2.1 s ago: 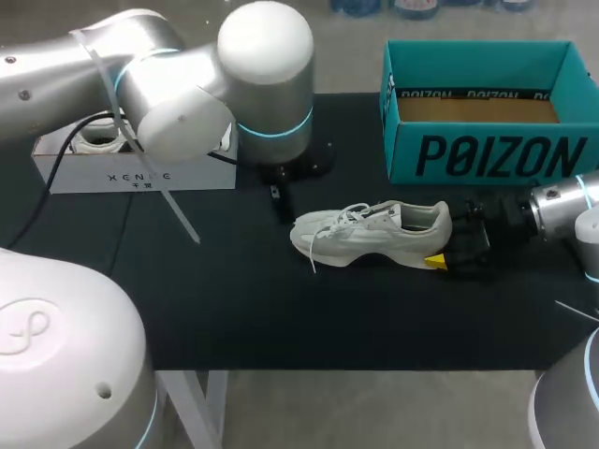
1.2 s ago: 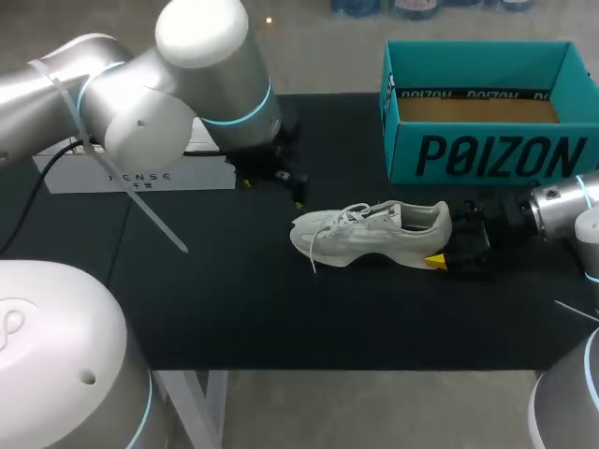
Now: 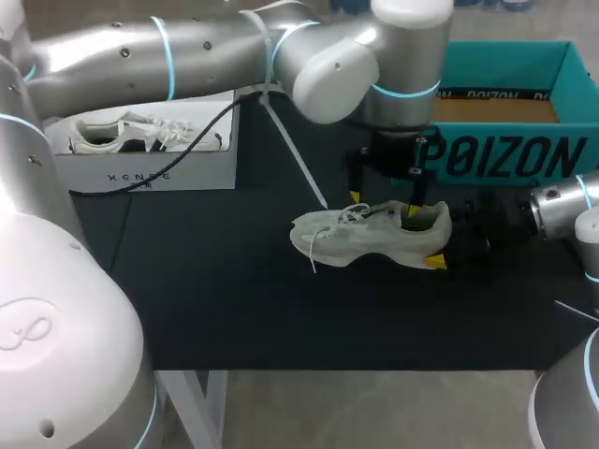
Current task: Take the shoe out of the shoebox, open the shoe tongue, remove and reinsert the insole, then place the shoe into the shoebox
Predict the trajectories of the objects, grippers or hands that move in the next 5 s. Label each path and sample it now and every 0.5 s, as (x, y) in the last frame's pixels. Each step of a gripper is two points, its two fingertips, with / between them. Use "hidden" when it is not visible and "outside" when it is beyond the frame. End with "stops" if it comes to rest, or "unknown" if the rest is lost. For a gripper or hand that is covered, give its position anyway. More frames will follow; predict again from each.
robot's left gripper: (362, 201)/(407, 211) (363, 213)/(407, 223) (348, 216)/(391, 227) (358, 216)/(378, 221) (342, 214)/(344, 215) (335, 212)/(363, 215) (347, 211)/(363, 212) (333, 221)/(334, 221) (332, 207)/(361, 209) (350, 202)/(393, 226) (361, 195)/(393, 232)

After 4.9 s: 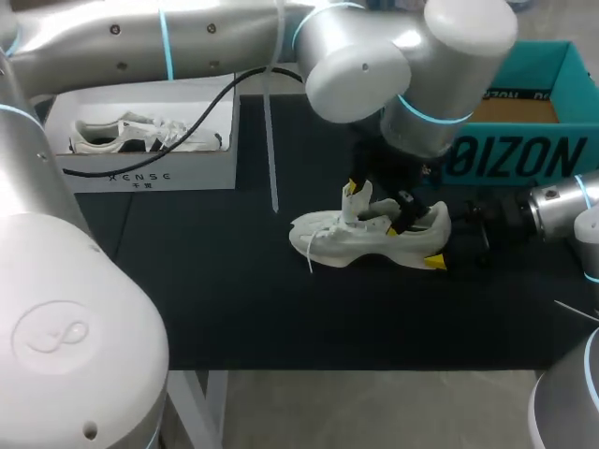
robot's left gripper: (358, 196)/(390, 232) (377, 195)/(392, 239) (381, 191)/(377, 232) (392, 196)/(393, 217) (394, 210)/(394, 210) (390, 233)/(390, 233) (390, 244)/(390, 244) (391, 238)/(389, 252) (389, 237)/(386, 254) (383, 245)/(382, 248) (381, 239)/(381, 240)

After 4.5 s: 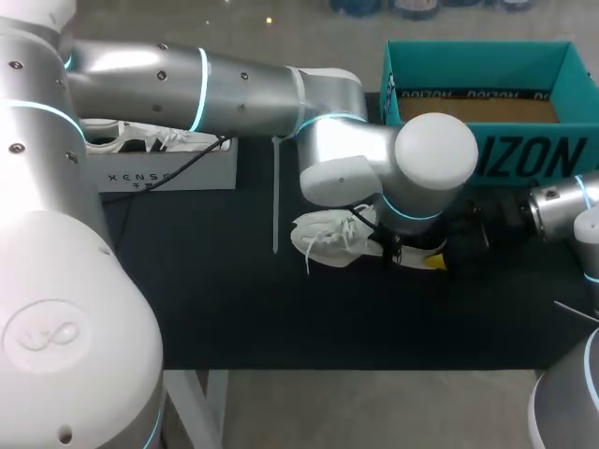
blue insole: hidden hidden hidden hidden (376, 231) (380, 227) (400, 219) (425, 211) (426, 212) (423, 209) (432, 180)
robot's left gripper: (383, 245)/(382, 248) (381, 239)/(381, 240) (384, 236)/(384, 236) (379, 229)/(379, 230) (376, 225)/(377, 226) (383, 228)/(383, 229) (398, 223)/(398, 224) (430, 211)/(430, 212) (424, 209)/(428, 221) (422, 210)/(424, 219) (439, 204)/(440, 206)

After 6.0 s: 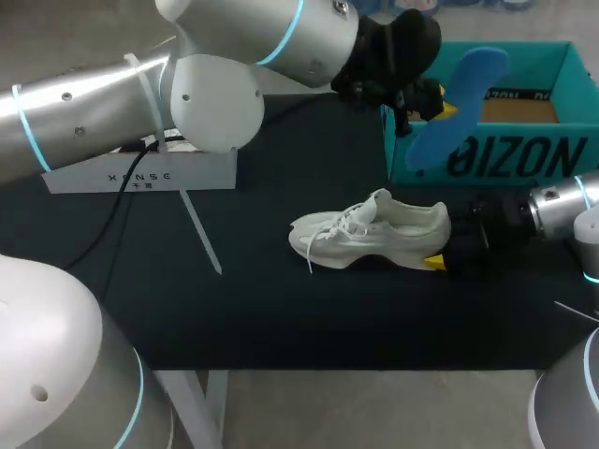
blue insole: (458, 110) (424, 84) (391, 59) (352, 44) (324, 56) stops
robot's left gripper: (451, 112)/(451, 114) (449, 104)/(449, 106) (394, 37)/(394, 39) (342, 12)/(342, 13) (309, 27)/(308, 27) (311, 19)/(311, 19) (311, 19)/(311, 19) (311, 19)/(311, 19) (311, 19)/(311, 19) (311, 19)/(311, 19) (327, 22)/(327, 22)
robot's right gripper: (425, 263)/(420, 232) (425, 263)/(420, 232) (425, 263)/(420, 232) (425, 263)/(420, 233) (425, 263)/(420, 232) (425, 265)/(420, 232) (457, 259)/(453, 226) (486, 238)/(481, 202) (479, 223)/(476, 185) stops

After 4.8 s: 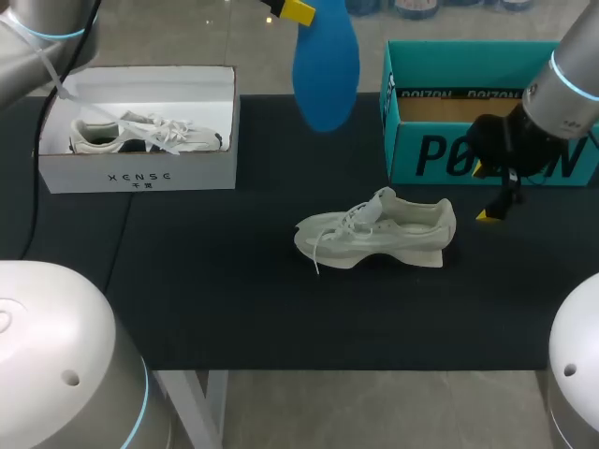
white sneaker: (376, 232) (376, 232) (376, 232) (376, 232) (376, 232) (380, 229) (385, 225) (392, 219) (406, 206) (421, 200) (438, 202)
robot's right gripper: (482, 220)/(479, 181) (482, 220)/(478, 181) (472, 215)/(469, 176) (429, 208)/(427, 170) (412, 224)/(411, 188) (406, 235)/(404, 205) (406, 221)/(406, 216) (424, 200)/(424, 198) (448, 184)/(448, 183) (446, 184)/(446, 182) (466, 208)/(467, 207)

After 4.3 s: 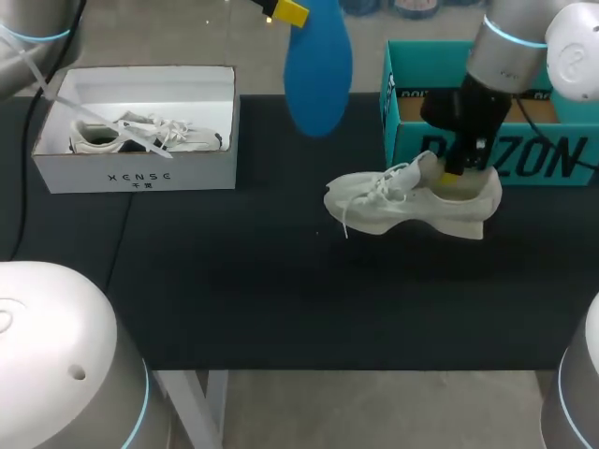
white sneaker: (415, 198) (431, 201) (448, 204) (452, 210) (450, 234) (444, 249) (427, 251) (419, 256) stops
robot's right gripper: (445, 183)/(445, 182) (455, 199)/(456, 197) (482, 217)/(484, 216) (486, 220)/(488, 220) (481, 256)/(482, 256) (469, 270)/(470, 270) (450, 269)/(452, 269) (432, 264)/(446, 266) (427, 235)/(457, 238) (445, 224)/(472, 229) (448, 189)/(458, 210)

